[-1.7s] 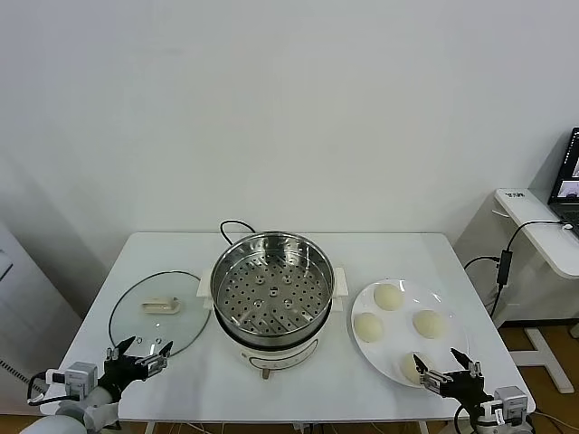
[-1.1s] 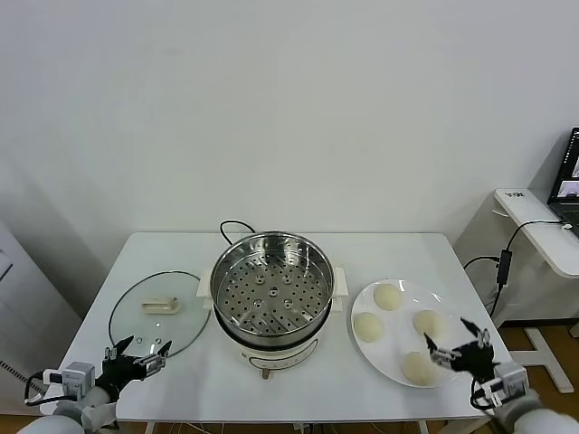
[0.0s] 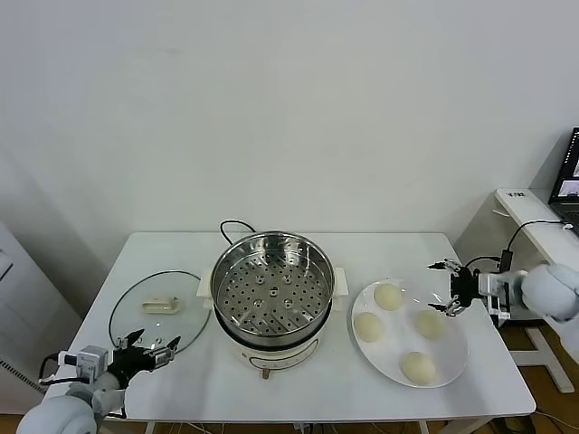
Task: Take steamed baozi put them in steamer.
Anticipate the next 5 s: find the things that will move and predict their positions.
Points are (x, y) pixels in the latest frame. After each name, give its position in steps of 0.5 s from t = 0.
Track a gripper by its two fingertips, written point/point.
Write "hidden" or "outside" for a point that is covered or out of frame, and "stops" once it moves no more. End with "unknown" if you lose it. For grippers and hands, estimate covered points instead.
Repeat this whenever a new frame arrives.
white baozi: (388, 297) (388, 297) (388, 297) (387, 292) (381, 272) (375, 252) (349, 231) (308, 225) (290, 241) (284, 254) (279, 268)
robot's right gripper: (428, 271)/(429, 304) (404, 276)/(413, 308) (389, 281)/(400, 310) (384, 285)/(394, 311) (387, 290)/(393, 305) (376, 257)/(383, 272) (328, 219)/(340, 232) (291, 227)/(307, 236) (277, 249)/(294, 256) (272, 266)/(290, 271) (268, 270)/(289, 276)

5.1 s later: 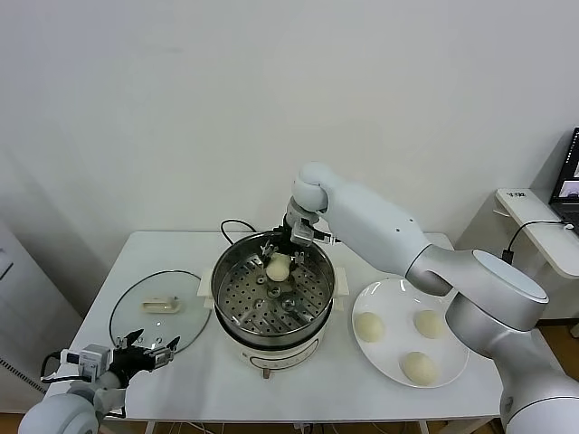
white baozi: (368, 326) (368, 326) (368, 326) (368, 326) (368, 326) (368, 326) (368, 326) (369, 324) (371, 310) (358, 264) (318, 242)
robot's right gripper: (265, 268)/(290, 276) (264, 252)/(296, 262) (313, 223)/(346, 239) (364, 242)/(387, 270) (382, 277)/(396, 308) (376, 299)/(386, 329) (368, 313)/(377, 343) (371, 320)/(376, 339) (375, 300)/(380, 317) (360, 250)/(366, 268) (314, 234)/(317, 252)

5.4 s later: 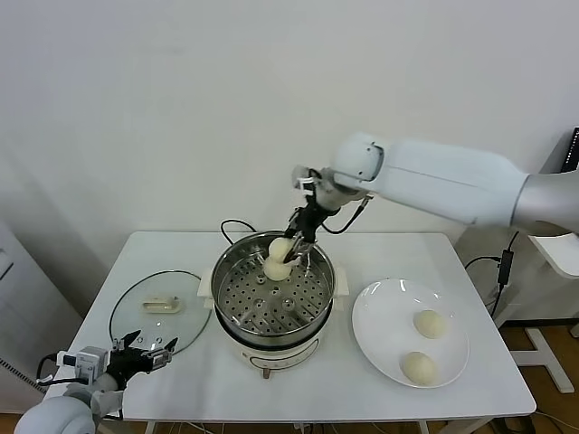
white baozi: (282, 250) (259, 268) (248, 279) (244, 285) stops
robot's right gripper: (285, 249)/(286, 266) (263, 265)/(263, 283) (253, 274)/(253, 292) (250, 275)/(249, 301) (273, 252)/(275, 284) (344, 254)/(355, 286) (388, 286)/(403, 319) (405, 313)/(420, 347) (413, 334)/(429, 369) (417, 350)/(433, 385) (416, 359)/(426, 383)

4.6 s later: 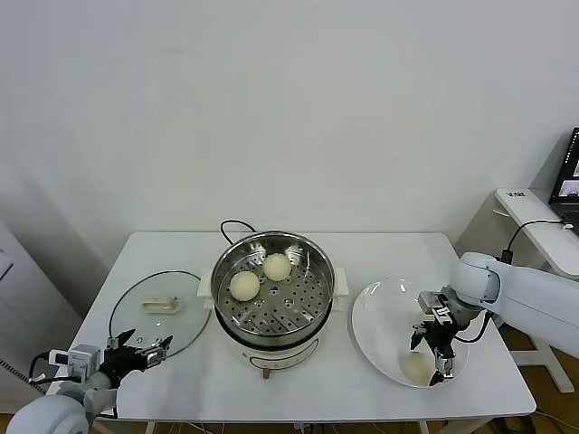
white baozi: (419, 368) (419, 368) (410, 326) (380, 276) (313, 235) (267, 269) (268, 303) (271, 318) stops
robot's right gripper: (416, 351)/(432, 386) (417, 362)/(426, 382) (418, 346)/(425, 363) (379, 257)/(387, 273) (297, 228)/(311, 242) (260, 274)/(279, 282) (261, 309)/(282, 309) (265, 322)/(285, 320) (258, 326)/(290, 321) (267, 288)/(306, 292) (338, 240)/(369, 261)

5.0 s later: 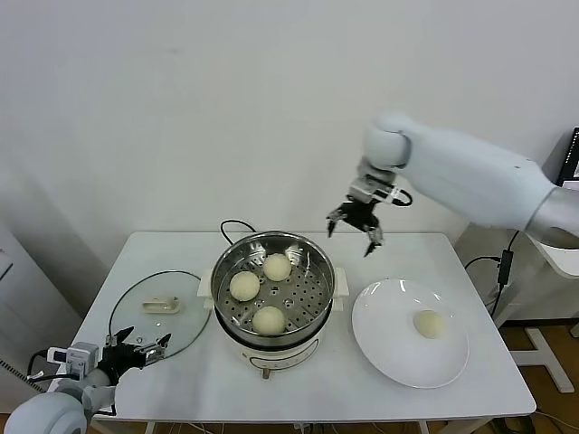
white baozi: (430, 324) (430, 324) (430, 324) (430, 324) (430, 324) (430, 324) (428, 312) (401, 283) (351, 262) (315, 266) (304, 280)
robot's right gripper: (338, 240)/(369, 261) (403, 254)/(426, 282) (430, 284)/(448, 314) (433, 302)/(448, 332) (429, 309)/(442, 338) (429, 319)/(436, 336) (432, 315)/(438, 330) (404, 277)/(410, 292) (354, 251)/(358, 267) (319, 259)/(320, 276) (312, 276)/(313, 293)

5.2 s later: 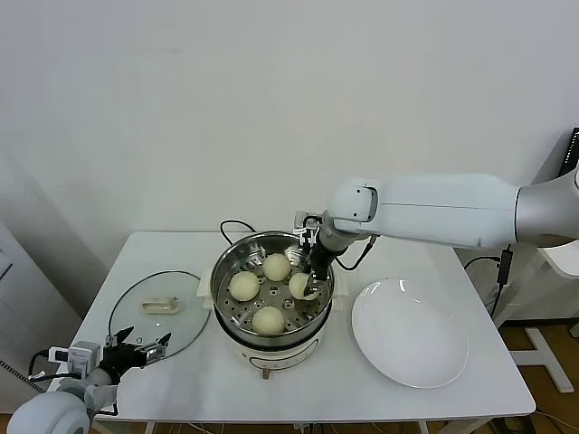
robot's left gripper: (132, 331)/(168, 335) (132, 332)/(167, 336) (130, 329)/(166, 333) (124, 322)/(160, 325) (111, 315)/(149, 321) (96, 304)/(128, 324) (124, 301)/(139, 326) (142, 298)/(150, 320) (145, 289)/(153, 311) (149, 278)/(157, 299) (151, 284)/(154, 293)
robot's right gripper: (311, 280)/(311, 296) (309, 279)/(308, 306) (309, 254)/(304, 285) (325, 205)/(310, 231) (371, 185)/(343, 201) (423, 238)/(390, 244) (438, 275)/(404, 277) (436, 287)/(402, 289) (433, 296)/(399, 298) (433, 299)/(400, 302) (436, 294)/(402, 296)

